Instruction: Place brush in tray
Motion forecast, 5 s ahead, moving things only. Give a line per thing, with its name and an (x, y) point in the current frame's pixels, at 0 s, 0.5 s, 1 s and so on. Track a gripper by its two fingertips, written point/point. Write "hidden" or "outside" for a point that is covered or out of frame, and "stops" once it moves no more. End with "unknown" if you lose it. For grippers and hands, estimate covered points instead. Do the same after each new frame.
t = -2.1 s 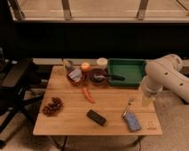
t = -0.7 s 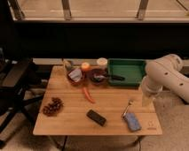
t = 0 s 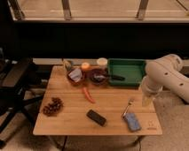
robot's right gripper: (145, 107)/(141, 89) (142, 97)/(139, 80) (134, 85)/(134, 69) (130, 84)/(133, 69) (119, 80)/(124, 66) (119, 80)/(123, 66) (116, 80)/(121, 67) (111, 80)/(115, 67) (108, 81)/(111, 69) stops

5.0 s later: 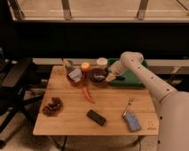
robot's right gripper: (107, 81)/(110, 69) (107, 82)/(110, 71) (107, 80)/(108, 75) (108, 78)/(109, 77) (108, 78)/(109, 77) (108, 78)/(109, 77) (108, 78)/(109, 76) (107, 83)/(110, 73) (107, 84)/(110, 72) (108, 80)/(109, 76) (109, 78)/(109, 77)

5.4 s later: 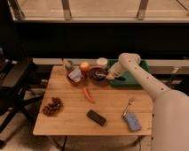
robot's right gripper: (108, 78)/(109, 77) (108, 78)/(109, 77) (108, 78)/(109, 77) (108, 78)/(109, 77) (107, 81)/(109, 74) (107, 84)/(111, 71) (107, 85)/(110, 71) (107, 85)/(111, 71) (106, 84)/(110, 70) (107, 82)/(110, 73) (109, 78)/(109, 76)

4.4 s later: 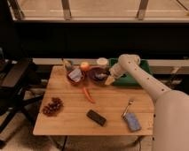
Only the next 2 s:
black-handled brush: (109, 76) (108, 76) (108, 76) (116, 71) (123, 65)
robot's right gripper: (107, 83)/(110, 72) (108, 79)/(109, 76) (108, 73)/(108, 73) (112, 67)/(113, 66) (126, 63)/(127, 62)

